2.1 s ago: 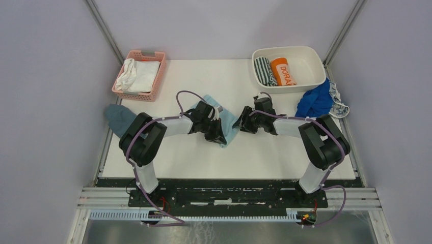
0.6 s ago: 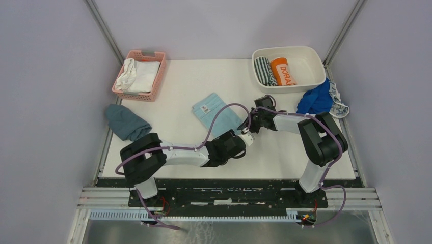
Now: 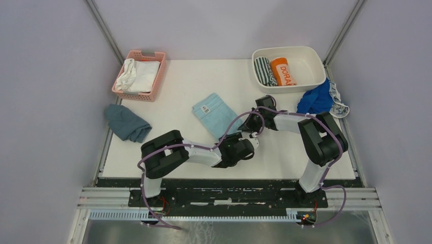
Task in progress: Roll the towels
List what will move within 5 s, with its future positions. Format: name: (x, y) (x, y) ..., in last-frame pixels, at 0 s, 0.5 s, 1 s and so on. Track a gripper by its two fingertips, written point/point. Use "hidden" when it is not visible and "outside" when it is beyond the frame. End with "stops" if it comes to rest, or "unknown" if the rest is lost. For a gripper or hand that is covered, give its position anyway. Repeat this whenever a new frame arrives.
light blue towel: (218, 117) (220, 117) (222, 117) (224, 117) stops
robot's left gripper: (225, 135)/(228, 141) (228, 139)/(228, 139) (231, 136)/(231, 136) (231, 140)/(231, 140) (226, 138)/(231, 138) (232, 141)/(240, 149) (233, 139)/(238, 147) (235, 143)/(235, 143) (230, 135)/(230, 135) stops
robot's right gripper: (240, 129)/(240, 129) (241, 124)/(244, 127) (241, 124)/(248, 129) (240, 122)/(244, 127) (246, 128)/(246, 128) (250, 129)/(250, 129) (250, 129)/(250, 129) (247, 127)/(248, 128) (244, 116)/(250, 120) (243, 119)/(250, 124) (243, 122)/(245, 123)

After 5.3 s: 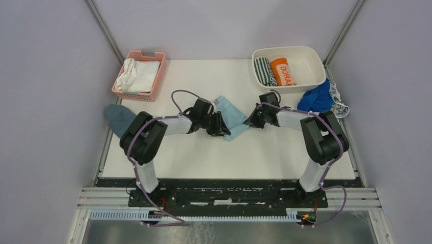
robot's left gripper: (227, 135)/(231, 134) (234, 141)/(243, 148) (234, 136)/(240, 145) (235, 139)/(235, 139) (233, 136)/(233, 136) (235, 139)/(235, 139) (237, 140)/(237, 140) (234, 138)/(240, 142) (236, 139)/(240, 147) (236, 138)/(239, 143) (234, 137)/(234, 137)
robot's right gripper: (246, 124)/(246, 124) (249, 127)/(249, 127) (249, 127)/(249, 127) (247, 126)/(248, 127) (243, 116)/(250, 119) (242, 118)/(250, 123) (248, 125)/(251, 127) (250, 126)/(251, 126) (250, 126)/(250, 127) (249, 126)/(250, 127) (246, 122)/(251, 125)

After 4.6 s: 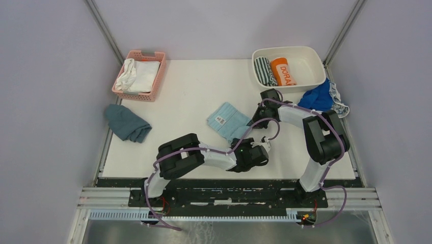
robot's left gripper: (236, 139)/(236, 141) (232, 132)/(232, 132) (234, 136)/(234, 136) (233, 137)/(233, 137) (228, 136)/(231, 135) (229, 138)/(240, 144) (233, 135)/(241, 144) (234, 137)/(234, 138) (233, 134)/(233, 134) (232, 137)/(232, 137) (231, 139)/(232, 139)
robot's right gripper: (249, 126)/(249, 127) (244, 117)/(252, 121) (243, 118)/(253, 124) (240, 119)/(248, 124) (243, 122)/(244, 123) (245, 124)/(247, 124) (245, 125)/(247, 125) (243, 123)/(245, 124) (240, 116)/(249, 120) (238, 116)/(247, 122) (240, 124)/(244, 126)

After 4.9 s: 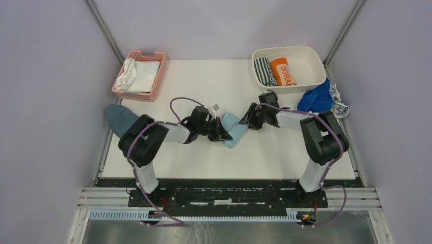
robot's left gripper: (231, 139)/(232, 139) (222, 140)/(233, 140) (229, 132)/(243, 141) (227, 140)/(235, 147) (226, 140)/(228, 142) (228, 138)/(230, 138) (227, 139)/(230, 139) (223, 136)/(236, 139) (225, 137)/(237, 145) (225, 139)/(227, 140) (224, 136)/(225, 136)
robot's right gripper: (240, 123)/(244, 126) (242, 125)/(243, 126) (242, 125)/(244, 126) (241, 125)/(243, 126) (236, 122)/(243, 125) (231, 118)/(239, 123) (233, 123)/(236, 125) (237, 124)/(239, 125) (237, 125)/(239, 125) (233, 122)/(241, 125) (227, 120)/(237, 124)

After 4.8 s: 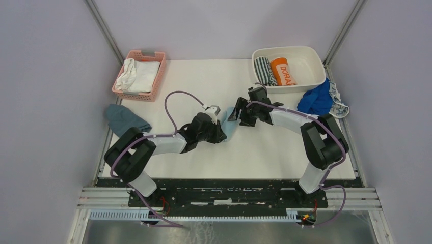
light blue towel: (229, 124) (227, 124) (225, 125) (227, 126) (240, 125) (267, 106) (296, 75) (302, 73) (300, 74) stops
robot's left gripper: (225, 137)/(226, 137) (222, 137)/(223, 136) (221, 138)/(222, 138) (221, 140)/(222, 138) (208, 134)/(215, 130) (182, 106)/(198, 106) (172, 110)/(189, 113) (172, 113)/(189, 115) (174, 115)/(190, 117) stops
robot's right gripper: (229, 119)/(239, 124) (223, 119)/(233, 125) (220, 120)/(228, 125) (221, 123)/(226, 124) (235, 122)/(240, 122) (262, 103)/(267, 101) (301, 55)/(307, 55) (297, 68)/(302, 67) (291, 73)/(296, 73) (290, 74)/(296, 75) (288, 75)/(295, 76)

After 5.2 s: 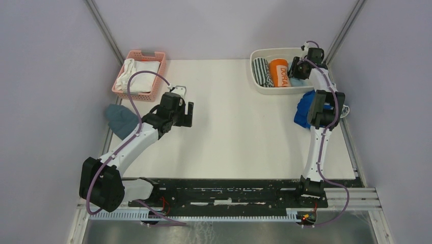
royal blue towel: (313, 108) (313, 108) (313, 108) (312, 112) (314, 114) (290, 101) (217, 87) (221, 108) (222, 114) (221, 114) (219, 116)
robot's left gripper: (174, 117)/(190, 119) (174, 117)/(190, 119) (172, 114)/(189, 116) (167, 109)/(185, 111) (167, 110)/(185, 112) (173, 111)/(190, 113) (179, 113)/(195, 116) (183, 117)/(198, 118) (197, 124)/(209, 124) (213, 130)/(217, 131) (237, 95)/(241, 95)
robot's right gripper: (287, 75)/(292, 76) (286, 75)/(296, 77) (294, 64)/(308, 67) (306, 98)/(319, 103) (308, 107)/(308, 107) (299, 72)/(299, 72) (231, 60)/(231, 60) (250, 105)/(256, 106) (237, 113)/(245, 112) (240, 122)/(248, 121) (249, 111)/(259, 110)

